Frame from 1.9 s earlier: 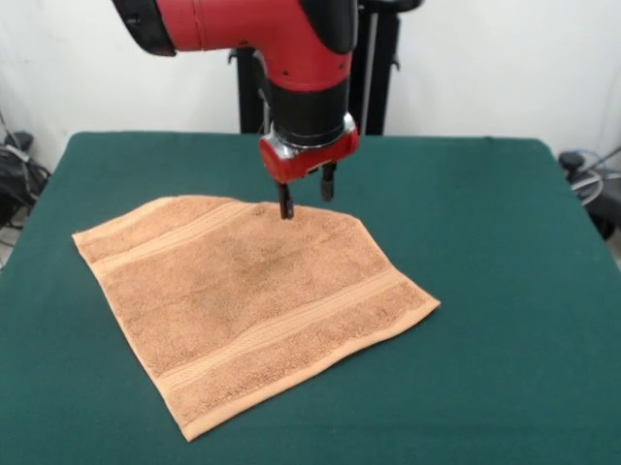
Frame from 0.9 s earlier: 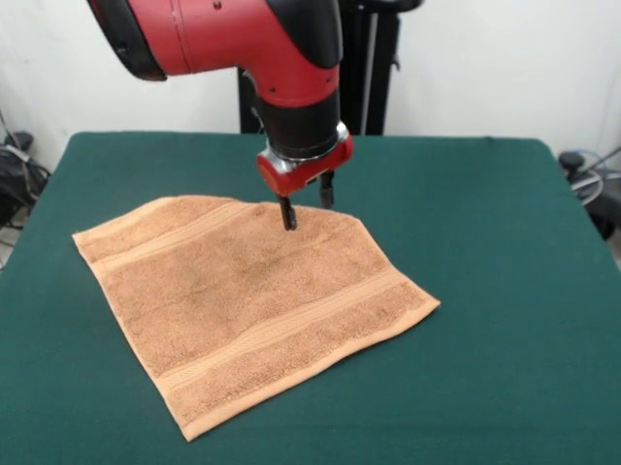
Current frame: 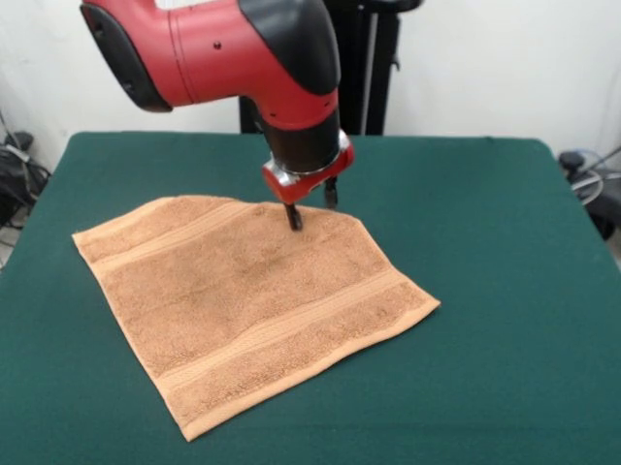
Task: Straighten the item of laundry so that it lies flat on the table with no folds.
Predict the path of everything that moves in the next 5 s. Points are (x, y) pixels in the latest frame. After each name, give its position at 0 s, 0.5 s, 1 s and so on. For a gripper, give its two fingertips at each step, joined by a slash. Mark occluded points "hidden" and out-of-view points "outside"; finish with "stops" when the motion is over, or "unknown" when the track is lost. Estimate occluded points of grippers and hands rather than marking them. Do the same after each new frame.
gripper: (327, 206)/(303, 224) (322, 212)/(299, 231) (324, 227)/(302, 249) (317, 218)/(295, 240) (303, 183)/(278, 204) (295, 191)/(268, 212) (279, 225)/(250, 246) (272, 182)/(244, 203) (274, 140)/(247, 161) (280, 175)/(255, 195) (295, 216)/(270, 235)

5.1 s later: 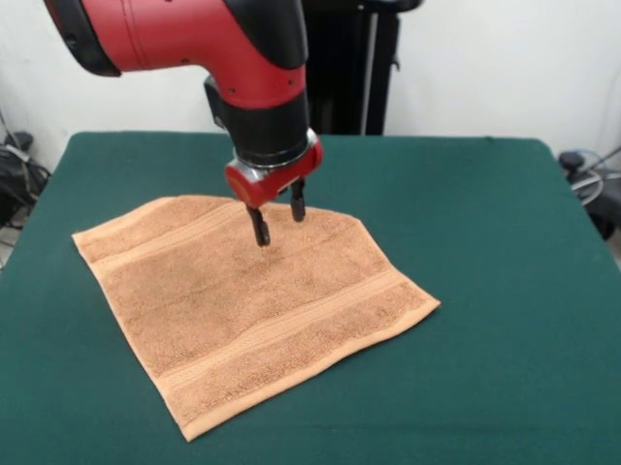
gripper: (297, 220)/(273, 239) (301, 215)/(279, 234) (296, 185)/(274, 203) (294, 161)/(273, 178) (301, 175)/(279, 192) (303, 186)/(281, 202) (305, 191)/(284, 206) (302, 188)/(281, 203) (279, 166)/(255, 180) (267, 161)/(242, 174) (289, 168)/(265, 182)

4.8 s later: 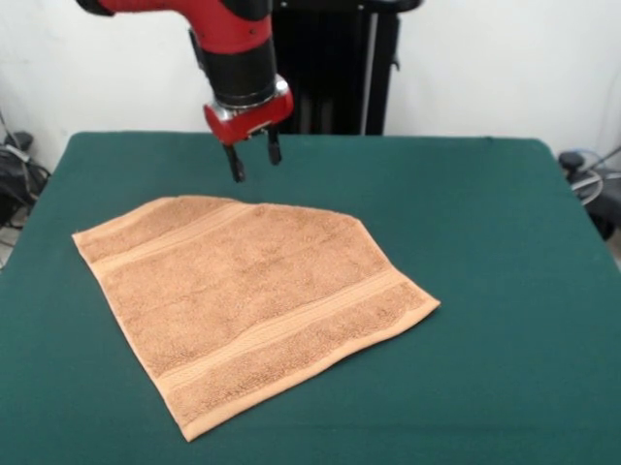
gripper: (274, 163)/(250, 177) (294, 169)/(271, 184) (298, 182)/(275, 197) (296, 191)/(273, 206) (296, 193)/(273, 208) (297, 195)/(273, 210) (281, 185)/(256, 199) (262, 178)/(235, 190) (277, 184)/(251, 198) (293, 198)/(268, 212) (298, 219)/(273, 232)

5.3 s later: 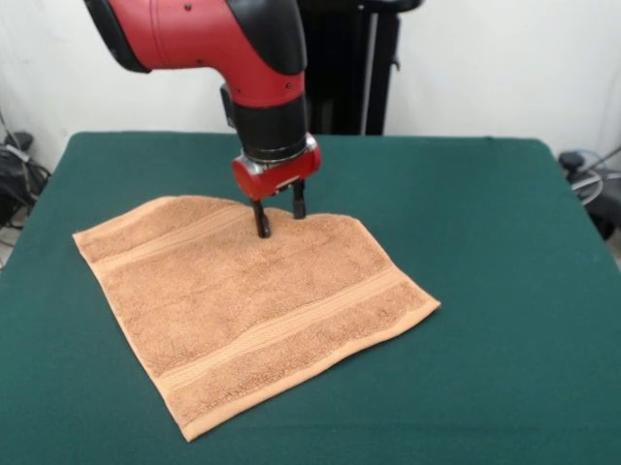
peach towel: (241, 295) (241, 295) (242, 295) (242, 294) (237, 287) (208, 254) (188, 237) (188, 215) (186, 205) (186, 204) (196, 210)
gripper: (297, 220)/(273, 233) (295, 221)/(274, 233) (281, 231)/(281, 231) (281, 231)/(281, 231) (267, 205)/(267, 205) (201, 159)/(200, 159) (187, 145)/(187, 145) (190, 121)/(190, 121) (183, 110)/(183, 110) (184, 111)/(184, 111) (214, 125)/(214, 125)

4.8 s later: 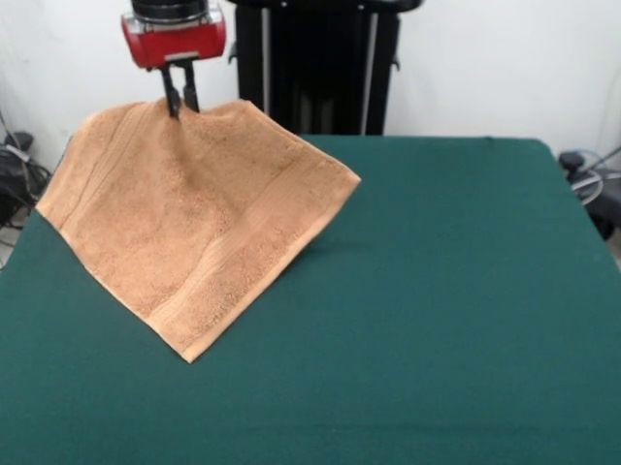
peach towel: (189, 206) (211, 219) (224, 222) (246, 219) (272, 209) (285, 206) (290, 208) stops
gripper: (192, 116)/(192, 116) (233, 131)/(233, 131) (251, 138)/(251, 138) (278, 141)/(278, 141) (312, 141)/(312, 141) (333, 140)/(333, 140) (353, 136)/(327, 148) (355, 136)/(328, 148) (345, 142)/(318, 153) (314, 133)/(285, 141) (290, 142)/(259, 149)

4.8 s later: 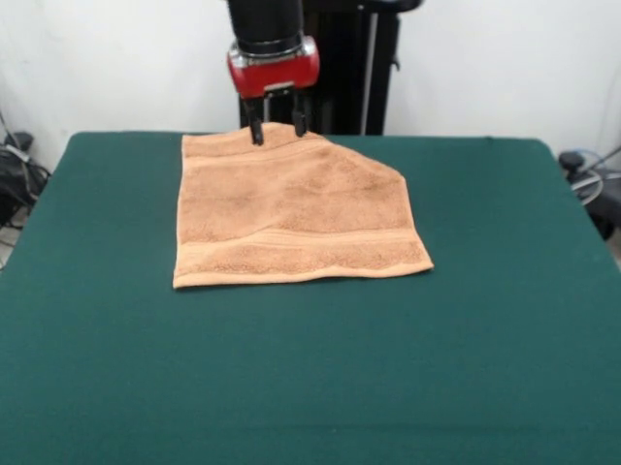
peach towel: (290, 208) (290, 208) (290, 208) (290, 208) (290, 208) (290, 209) (288, 211) (279, 218) stops
gripper: (298, 136)/(268, 143) (281, 163)/(250, 168) (268, 196)/(237, 199) (266, 212)/(237, 216) (265, 210)/(236, 216) (263, 207)/(236, 216) (260, 207)/(233, 218) (246, 215)/(218, 225) (197, 227)/(164, 235) (150, 223)/(112, 229) (180, 226)/(144, 233)

